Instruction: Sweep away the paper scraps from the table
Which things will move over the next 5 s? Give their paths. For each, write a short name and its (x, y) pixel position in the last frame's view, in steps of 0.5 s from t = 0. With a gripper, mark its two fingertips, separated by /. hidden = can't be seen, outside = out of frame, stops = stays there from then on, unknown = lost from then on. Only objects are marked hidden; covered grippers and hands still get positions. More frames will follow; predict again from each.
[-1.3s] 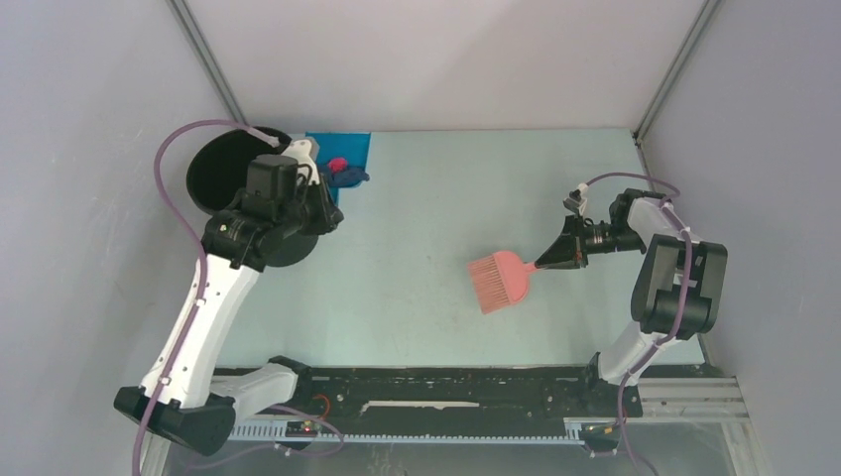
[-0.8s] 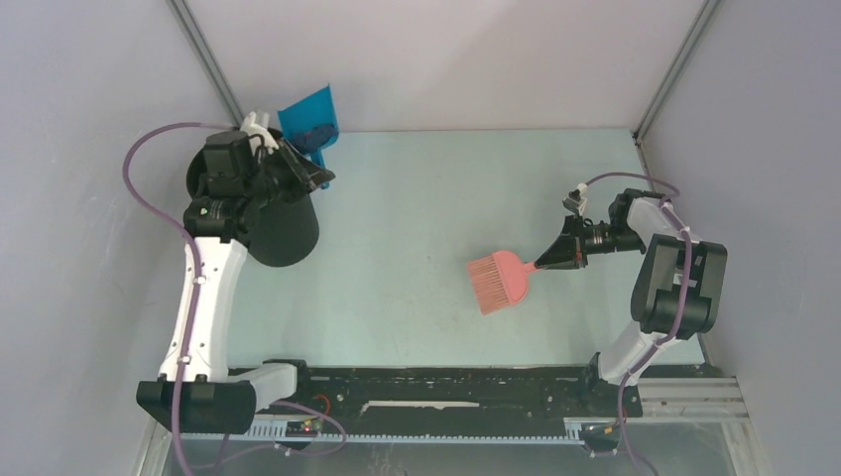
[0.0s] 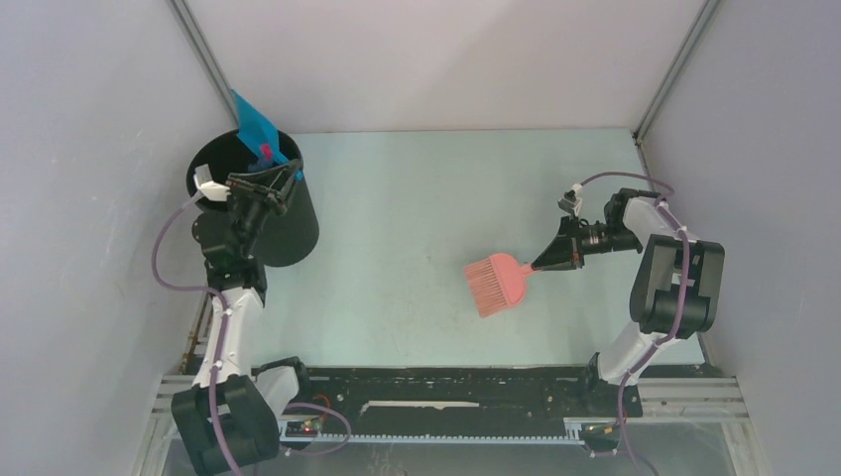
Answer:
blue dustpan: (260, 135) (241, 124) (235, 123) (283, 160) (359, 218) (434, 276) (435, 286) stops
pink hand brush: (499, 283) (499, 283) (499, 283) (497, 288) (493, 296) (489, 305) (486, 316) (484, 325) stops
robot's left gripper: (299, 163)/(297, 161) (281, 150)/(277, 149) (278, 149)/(274, 148) (344, 146)/(343, 145) (417, 263)/(421, 264) (407, 306)/(410, 308) (406, 311)/(410, 313) (405, 312)/(414, 317) (398, 306)/(420, 318) (383, 263)/(416, 279) (344, 239)/(382, 245)
robot's right gripper: (533, 266)/(533, 267) (532, 266)/(533, 267) (532, 267)/(532, 267) (530, 268)/(530, 268) (531, 268)/(531, 268) (520, 282)/(520, 282) (509, 297)/(509, 297) (508, 300)/(512, 301) (517, 284)/(529, 288) (539, 242)/(561, 243) (562, 230)/(594, 234)

